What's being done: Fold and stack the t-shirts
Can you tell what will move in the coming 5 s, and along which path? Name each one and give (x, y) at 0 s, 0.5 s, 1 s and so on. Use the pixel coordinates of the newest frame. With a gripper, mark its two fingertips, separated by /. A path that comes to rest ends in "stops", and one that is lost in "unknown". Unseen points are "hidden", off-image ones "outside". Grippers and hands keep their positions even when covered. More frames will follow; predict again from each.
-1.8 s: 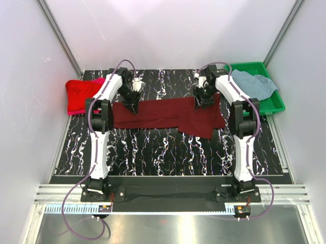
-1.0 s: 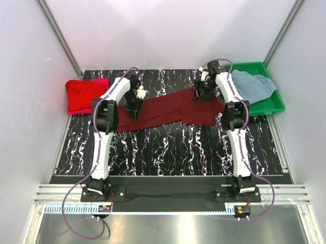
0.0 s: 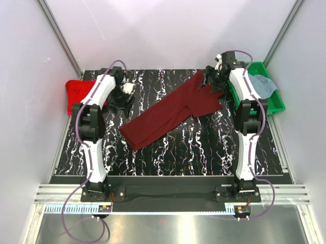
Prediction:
dark red t-shirt: (171, 112) (171, 112) (171, 112) (173, 112) (179, 112) stops
left gripper: (125, 116)/(128, 116) (125, 125)/(128, 124) (122, 130)/(125, 129) (138, 139)/(141, 139) (153, 149)/(156, 148) (161, 156)/(164, 155) (159, 151)/(162, 150) (152, 143)/(155, 142) (148, 152)/(152, 149) (153, 157)/(156, 154) (152, 156)/(155, 153)
right gripper: (200, 86)/(210, 91) (196, 99)/(206, 105) (194, 95)/(204, 101) (191, 86)/(199, 92) (188, 81)/(196, 88) (187, 80)/(194, 87) (193, 84)/(199, 88) (195, 113)/(200, 116) (186, 160)/(191, 161) (187, 173)/(192, 172) (187, 176)/(192, 174)

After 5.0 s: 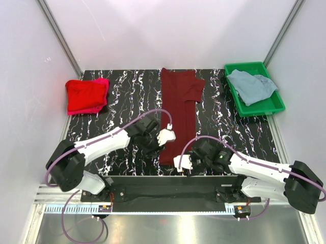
dark red t-shirt: (180, 114) (180, 114) (180, 114) (180, 114) (180, 113) (180, 112) (180, 111) (180, 111) (180, 108) (180, 103) (180, 100)
left gripper: (152, 157)/(155, 154) (148, 149)/(152, 148) (145, 147)/(150, 146) (156, 156)/(159, 154) (157, 154)/(160, 152) (159, 156)/(162, 155) (160, 162)/(164, 160) (161, 162)/(163, 160) (161, 148)/(163, 147) (161, 127)/(163, 126) (158, 111)/(160, 110)
right gripper: (187, 176)/(192, 174) (188, 172)/(192, 171) (188, 166)/(192, 165) (186, 162)/(190, 162) (186, 159)/(189, 158) (185, 154)/(188, 154) (185, 153)/(188, 152) (186, 152)/(188, 152) (185, 145)/(188, 145) (185, 132)/(188, 132) (186, 115)/(188, 115)

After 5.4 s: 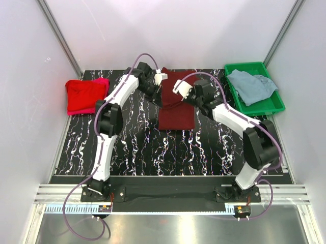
left gripper: (161, 107)/(162, 106) (161, 101)/(163, 100) (160, 98)/(162, 97) (153, 108)/(160, 107) (154, 122)/(161, 118) (157, 123)/(164, 120) (158, 124)/(164, 122) (161, 126)/(166, 123) (162, 128)/(167, 125) (165, 130)/(168, 128) (167, 132)/(169, 130)
right gripper: (182, 101)/(185, 101) (182, 97)/(185, 98) (181, 93)/(184, 95) (185, 98)/(189, 101) (190, 120)/(196, 125) (188, 123)/(195, 127) (190, 123)/(196, 127) (192, 124)/(198, 127) (194, 124)/(199, 127) stops

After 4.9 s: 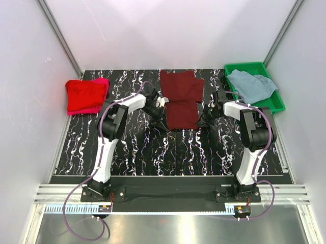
dark red t-shirt: (181, 99) (181, 101) (181, 104) (181, 106) (182, 107) (182, 104) (182, 97) (181, 96) (181, 103) (182, 115) (184, 119)
left gripper: (167, 131)/(169, 130) (166, 132)/(168, 131) (164, 128)/(166, 127) (162, 124)/(165, 123) (162, 117)/(165, 116) (162, 111)/(165, 109) (162, 99)/(164, 98) (161, 103)/(163, 101) (163, 121)/(165, 119) (162, 130)/(164, 128) (161, 122)/(163, 120)
right gripper: (195, 125)/(198, 127) (196, 124)/(198, 126) (198, 119)/(200, 121) (199, 115)/(201, 116) (196, 109)/(198, 110) (193, 100)/(195, 101) (191, 93)/(193, 94) (192, 99)/(194, 100) (196, 111)/(198, 112) (198, 118)/(200, 119) (195, 113)/(197, 114)

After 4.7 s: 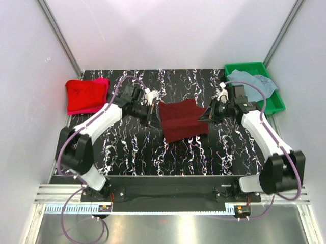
dark red t-shirt: (183, 120) (185, 118) (185, 115) (185, 114) (185, 114) (186, 114) (186, 115) (186, 114) stops
left gripper: (160, 129)/(162, 128) (161, 115)/(163, 114) (161, 106)/(166, 104) (162, 102)/(166, 102) (171, 117)/(174, 116) (171, 121)/(174, 120) (172, 122)/(174, 120) (170, 121)/(174, 119) (166, 119)/(171, 115) (162, 117)/(169, 112) (163, 115)/(168, 112)
right gripper: (198, 120)/(200, 121) (193, 107)/(195, 108) (192, 101)/(196, 104) (192, 87)/(198, 90) (190, 94)/(195, 97) (184, 100)/(190, 102) (181, 102)/(185, 104) (180, 99)/(183, 101) (180, 100)/(184, 102) (180, 100)/(184, 103) (181, 99)/(186, 101)

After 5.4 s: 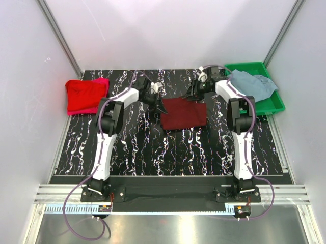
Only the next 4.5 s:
dark red t-shirt: (183, 113) (143, 107) (124, 103) (110, 95) (105, 91) (100, 90) (95, 89) (91, 89) (91, 90) (90, 91)
left gripper: (164, 113)/(168, 112) (127, 107)/(129, 106) (110, 98)/(112, 97) (100, 91)/(102, 90) (97, 86)/(99, 85) (93, 85)/(95, 84) (90, 83)/(92, 82) (83, 84)/(85, 83) (79, 85)/(81, 84) (70, 84)/(77, 84)
right gripper: (182, 97)/(188, 100) (206, 87)/(213, 90) (206, 91)/(213, 93) (206, 94)/(213, 96) (206, 95)/(213, 98) (206, 95)/(213, 98) stops

